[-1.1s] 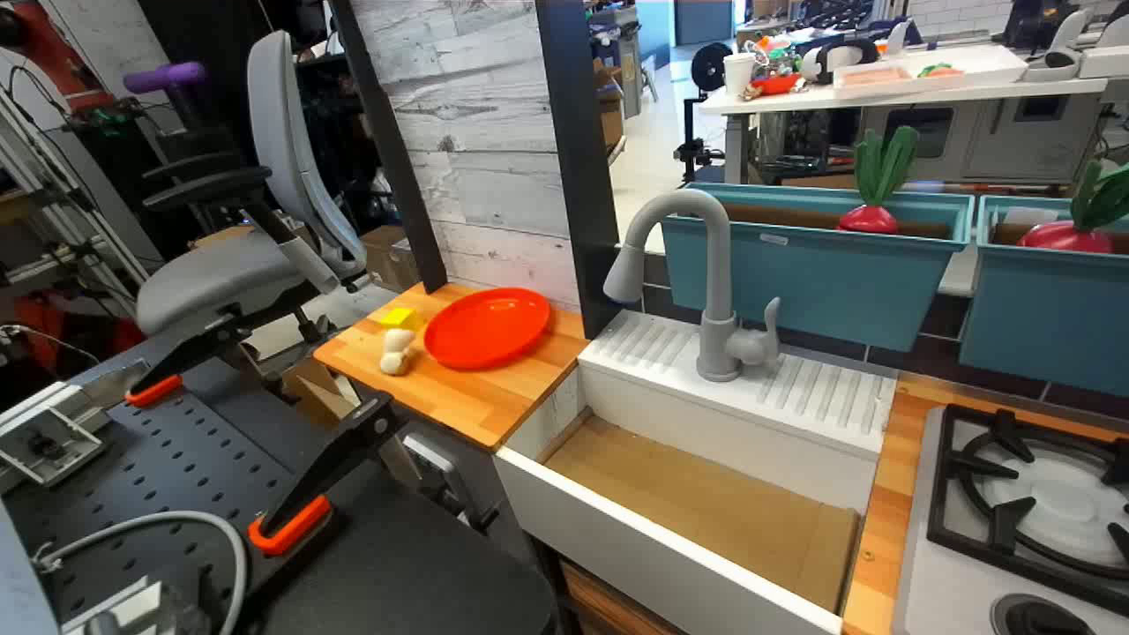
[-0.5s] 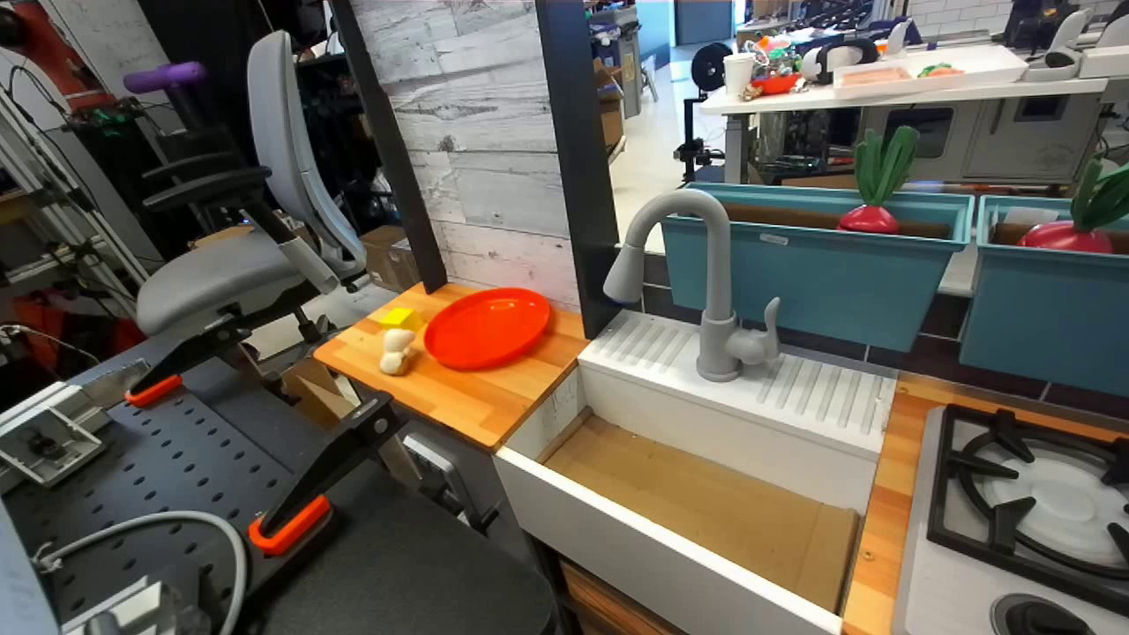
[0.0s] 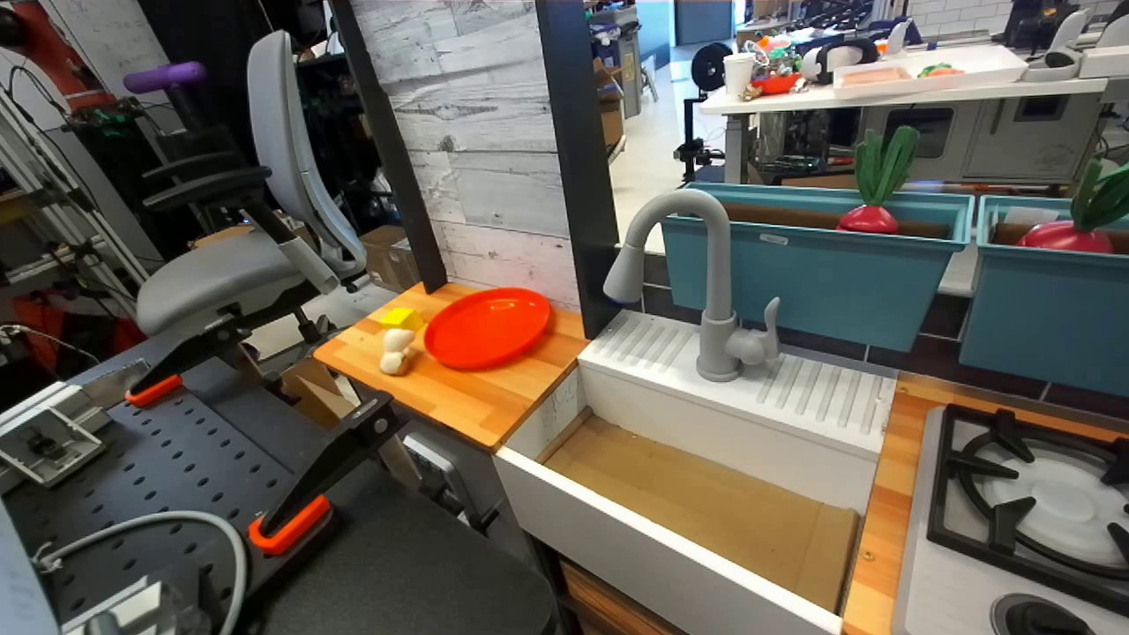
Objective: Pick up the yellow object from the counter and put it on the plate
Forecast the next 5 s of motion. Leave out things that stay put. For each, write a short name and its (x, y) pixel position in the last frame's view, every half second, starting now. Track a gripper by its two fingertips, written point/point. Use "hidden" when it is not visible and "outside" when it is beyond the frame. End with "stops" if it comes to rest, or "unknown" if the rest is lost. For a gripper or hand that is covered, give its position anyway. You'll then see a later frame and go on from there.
yellow block: (400, 323) (400, 323) (400, 323) (400, 323) (400, 323) (400, 323) (400, 323) (401, 321) (403, 317) (410, 301) (423, 270)
gripper: outside outside (373, 47)/(321, 49) (384, 214)/(338, 205) (404, 305)/(360, 298) (408, 313)/(365, 310) (408, 305)/(365, 305) (418, 312)/(379, 312) (421, 321)/(403, 321) (428, 302)/(410, 301) (445, 278)/(428, 276)

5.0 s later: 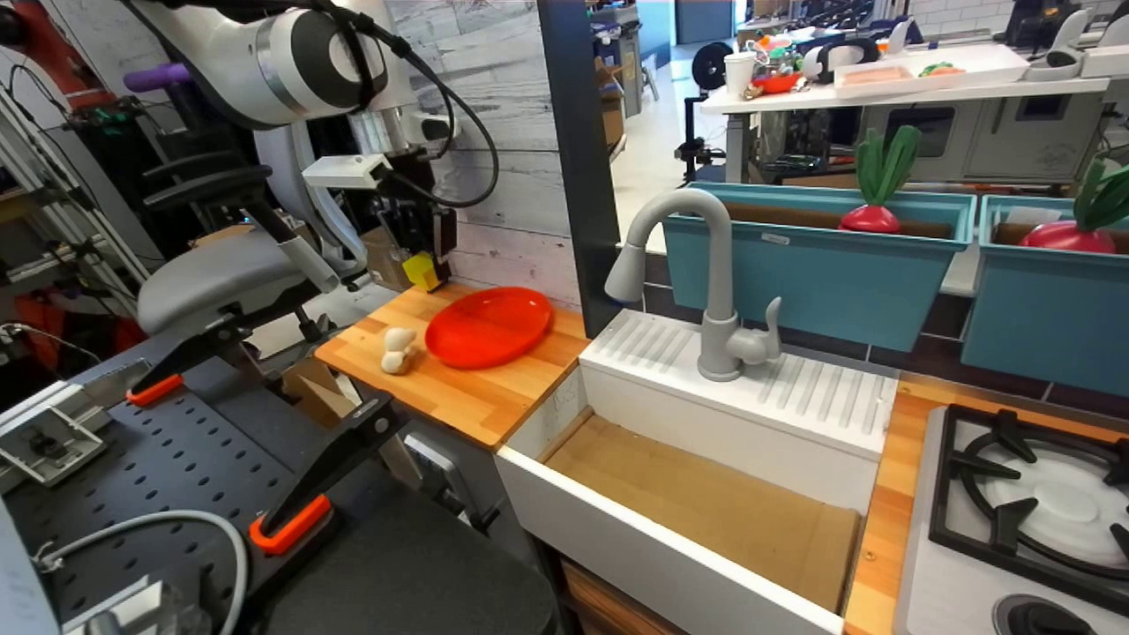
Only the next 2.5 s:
yellow block: (423, 270) (463, 291) (475, 323) (479, 329) (484, 337) (485, 339)
gripper: (445, 278)/(428, 276) (486, 301)/(470, 297) (495, 334)/(480, 329) (499, 340)/(484, 335) (505, 337)/(476, 328) (499, 317)/(466, 307)

